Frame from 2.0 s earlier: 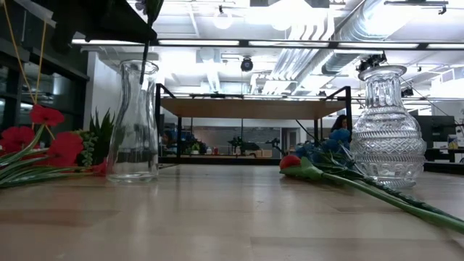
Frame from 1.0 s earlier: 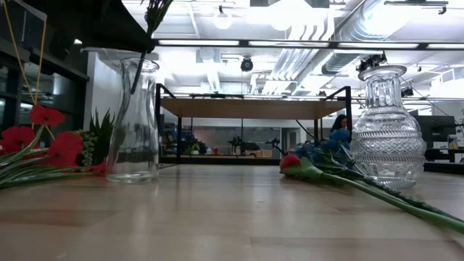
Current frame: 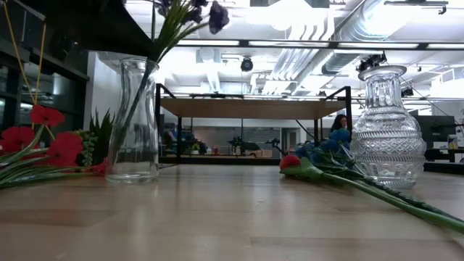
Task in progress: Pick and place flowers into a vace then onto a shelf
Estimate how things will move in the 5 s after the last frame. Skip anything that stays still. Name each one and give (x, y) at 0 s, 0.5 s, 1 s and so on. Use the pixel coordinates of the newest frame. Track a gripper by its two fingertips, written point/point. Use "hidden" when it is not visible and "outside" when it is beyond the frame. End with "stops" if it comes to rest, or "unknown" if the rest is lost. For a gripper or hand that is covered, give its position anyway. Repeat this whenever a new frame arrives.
robot's left gripper: (149, 53)/(155, 47) (140, 45)/(145, 38) (123, 16)/(126, 5) outside outside outside outside outside outside outside outside
robot's right gripper: outside outside outside outside outside outside outside outside outside (302, 13)/(320, 29) (326, 41)/(343, 51)

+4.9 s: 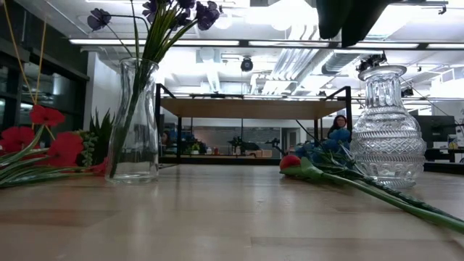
robot's right gripper: (323, 42)/(340, 51) (356, 44)/(374, 55) (392, 102)/(412, 108) (344, 120)/(358, 121) (337, 137)/(354, 136) (342, 148)/(357, 145) (331, 164)/(346, 160) (320, 163)/(333, 159) (326, 164)/(339, 160) (348, 197)/(360, 189) (352, 205)/(364, 197)

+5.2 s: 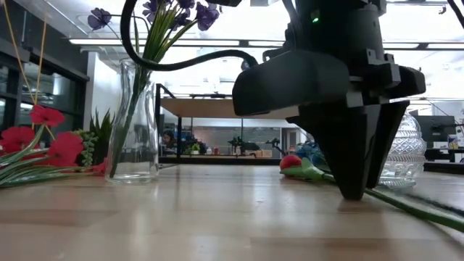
red tulip: (355, 186) (331, 187) (311, 161) (303, 121) (271, 55) (263, 44) (246, 20) hidden hidden hidden hidden
robot's right gripper: (346, 210)/(359, 202) (350, 212)/(351, 212) (365, 217)/(366, 217) (358, 133)/(358, 133) (310, 31)/(310, 31) (284, 53)/(284, 53) (265, 12)/(265, 12) outside outside outside outside

